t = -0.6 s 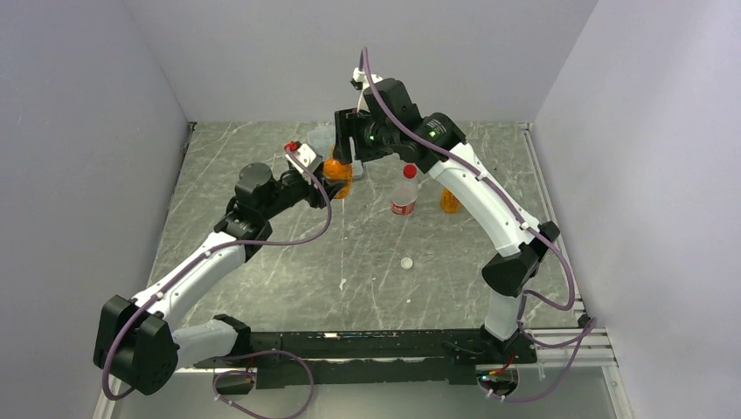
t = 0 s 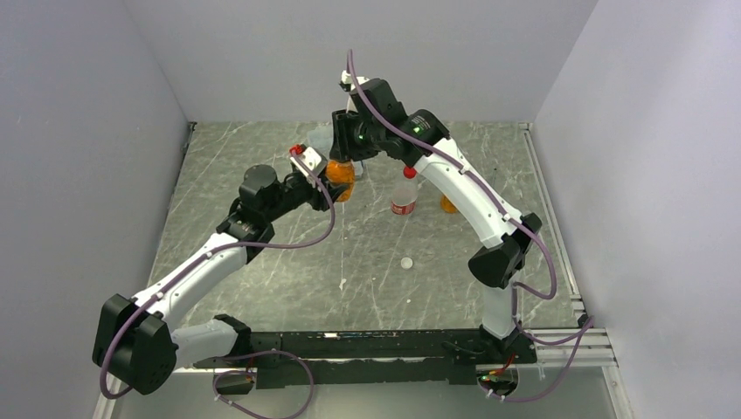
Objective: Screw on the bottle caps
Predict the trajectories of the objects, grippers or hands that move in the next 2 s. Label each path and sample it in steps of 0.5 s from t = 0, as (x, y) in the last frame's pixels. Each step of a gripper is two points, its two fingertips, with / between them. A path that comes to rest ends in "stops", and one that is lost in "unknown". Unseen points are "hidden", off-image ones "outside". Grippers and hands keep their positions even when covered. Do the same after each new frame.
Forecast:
orange bottle: (340, 178) (357, 192) (345, 202) stops
robot's left gripper: (335, 170)/(348, 183) (293, 176)/(325, 188) (266, 182)/(301, 188) stops
robot's right gripper: (335, 155)/(348, 152) (351, 174)/(365, 171) (336, 183)/(348, 179) (336, 190)/(348, 186) (332, 198)/(358, 189)

